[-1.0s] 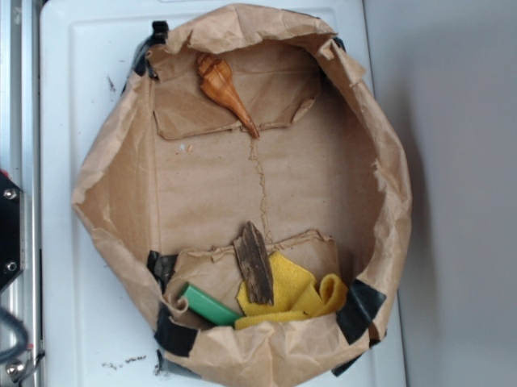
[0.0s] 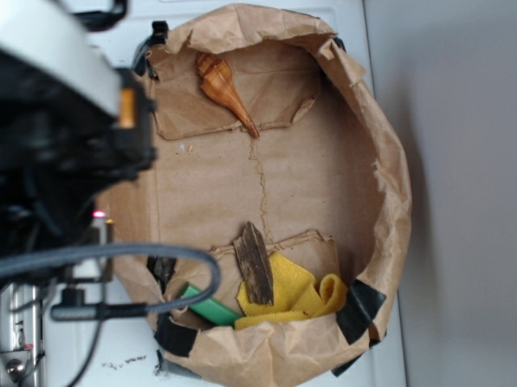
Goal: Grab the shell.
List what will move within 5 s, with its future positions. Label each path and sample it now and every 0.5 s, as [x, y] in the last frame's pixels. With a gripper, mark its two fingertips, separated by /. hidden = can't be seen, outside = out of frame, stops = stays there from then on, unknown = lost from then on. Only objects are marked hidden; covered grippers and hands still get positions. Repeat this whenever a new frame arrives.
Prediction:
orange-brown spiral shell: [225, 90] hidden hidden hidden hidden hidden [225, 94] [220, 102] [215, 110] [210, 114] [200, 121]
robot gripper: [53, 141]/[117, 121] [171, 131]/[239, 106] [218, 121]/[283, 93] [217, 122]/[282, 94] [212, 125]/[275, 98] [204, 105]/[265, 78] [214, 95]/[273, 71] [213, 98]/[272, 75] [211, 102]/[271, 79] [209, 104]/[269, 82] [204, 102]/[283, 83]

